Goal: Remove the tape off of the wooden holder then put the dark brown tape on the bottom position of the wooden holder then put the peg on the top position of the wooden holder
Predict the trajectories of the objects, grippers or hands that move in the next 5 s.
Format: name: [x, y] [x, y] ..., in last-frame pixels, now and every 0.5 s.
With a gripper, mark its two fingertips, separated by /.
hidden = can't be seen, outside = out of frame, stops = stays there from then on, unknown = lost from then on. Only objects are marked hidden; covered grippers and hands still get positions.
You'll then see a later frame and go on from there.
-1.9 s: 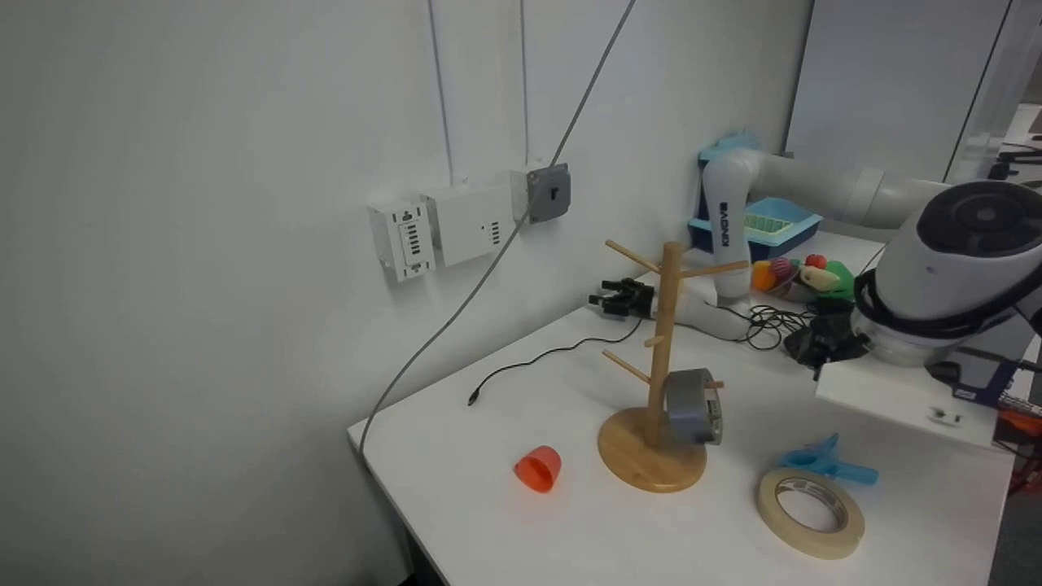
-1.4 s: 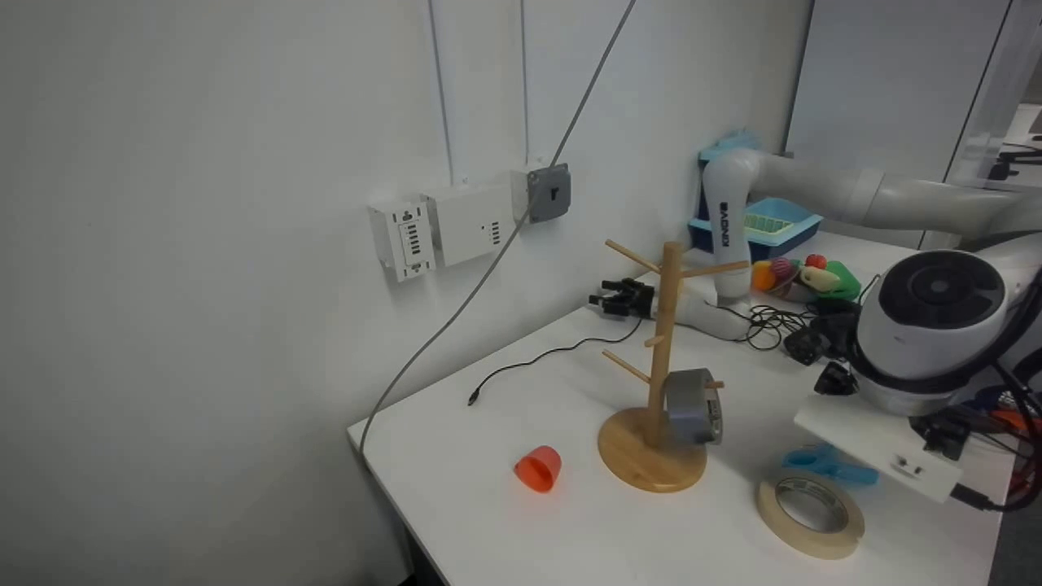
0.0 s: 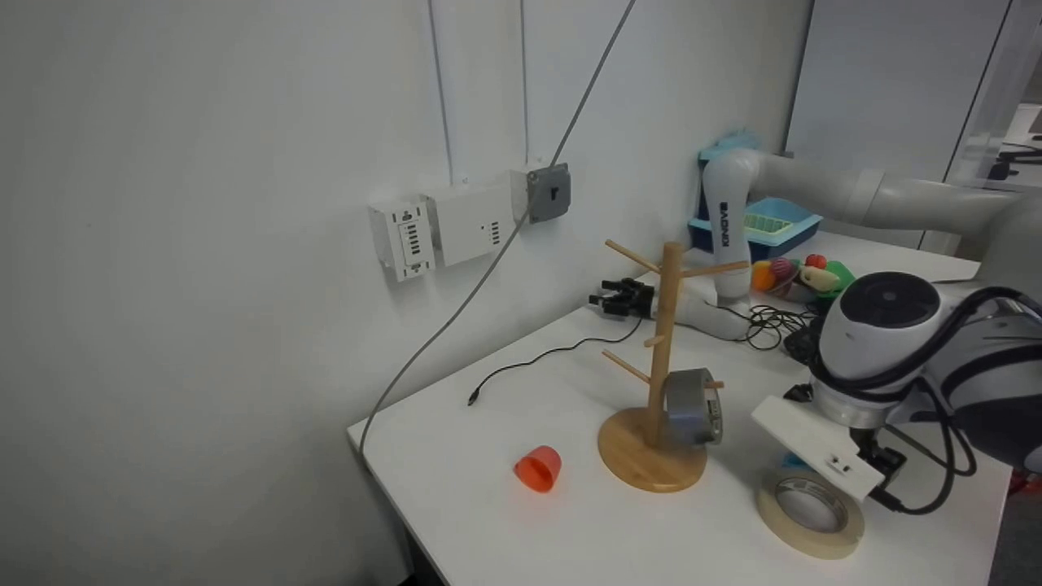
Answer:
blue plastic peg: [825, 462] [823, 459] [816, 442] [816, 407] [828, 368] [838, 340] [848, 315] [856, 289] [857, 247] [857, 216] [848, 219]
gripper: [855, 476]/[802, 437] [836, 461]/[807, 439] [832, 452]/[804, 431] [848, 412]/[817, 394] [859, 367]/[826, 352] [863, 333]/[826, 322] [866, 298]/[826, 291] [877, 277]/[835, 276] [878, 232]/[836, 230] [885, 198]/[843, 194] [876, 215]/[834, 204]

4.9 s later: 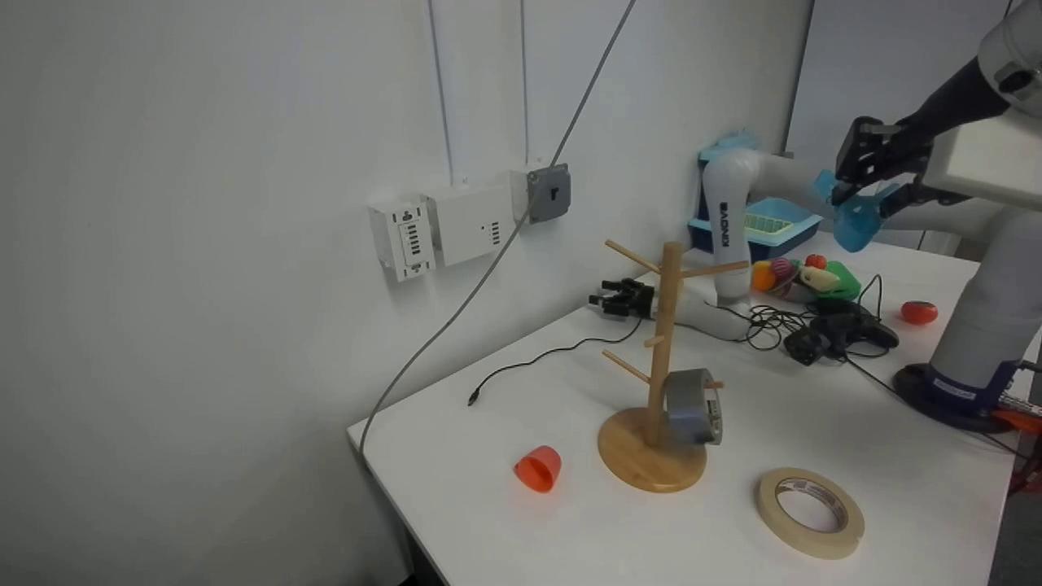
blue plastic peg: [855, 212] [830, 238] [821, 250] [817, 254] [817, 249] [818, 236] [821, 225] [811, 226] [795, 233] [787, 232] [778, 231]
gripper: [881, 207]/[839, 197] [859, 237]/[821, 220] [848, 253]/[811, 234] [846, 258]/[810, 239] [843, 256]/[807, 237] [848, 232]/[812, 212] [848, 225]/[813, 202] [840, 228]/[808, 206] [818, 233]/[788, 212] [804, 228]/[774, 207] [796, 233]/[766, 211]

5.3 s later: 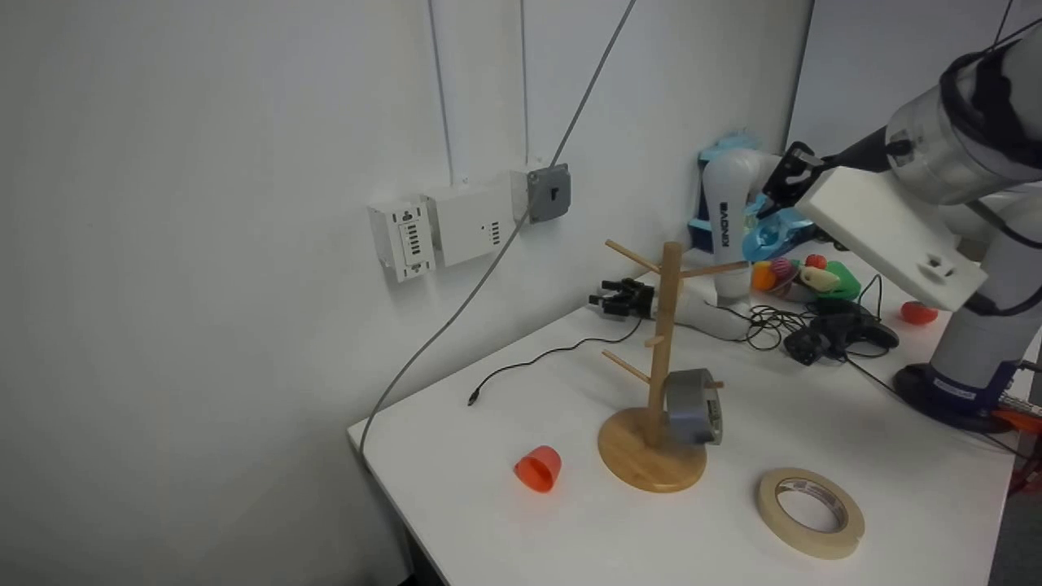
blue plastic peg: [773, 231] [771, 241] [766, 250] [757, 260] [743, 296] [736, 302] stops
gripper: [793, 234]/[764, 212] [792, 242]/[762, 219] [789, 252]/[759, 231] [780, 255]/[749, 233] [796, 274]/[736, 234] [796, 281]/[735, 241] [806, 266]/[746, 223] [847, 213]/[786, 166] [903, 173]/[843, 117] [928, 184]/[863, 127] [957, 181]/[882, 128]

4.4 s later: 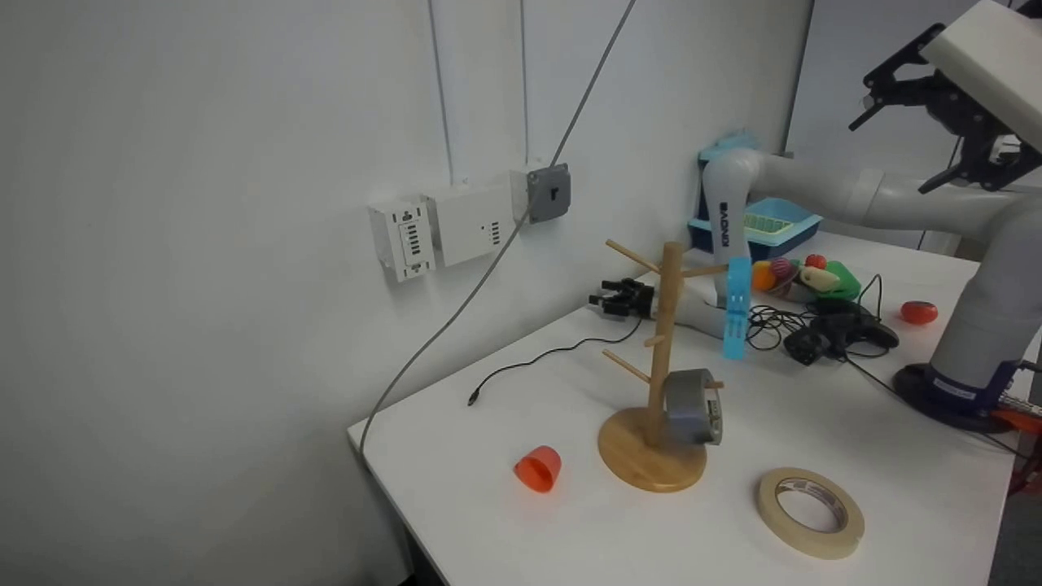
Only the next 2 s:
gripper: [924, 182]/[860, 125] [951, 183]/[878, 129] [979, 173]/[898, 121] stops

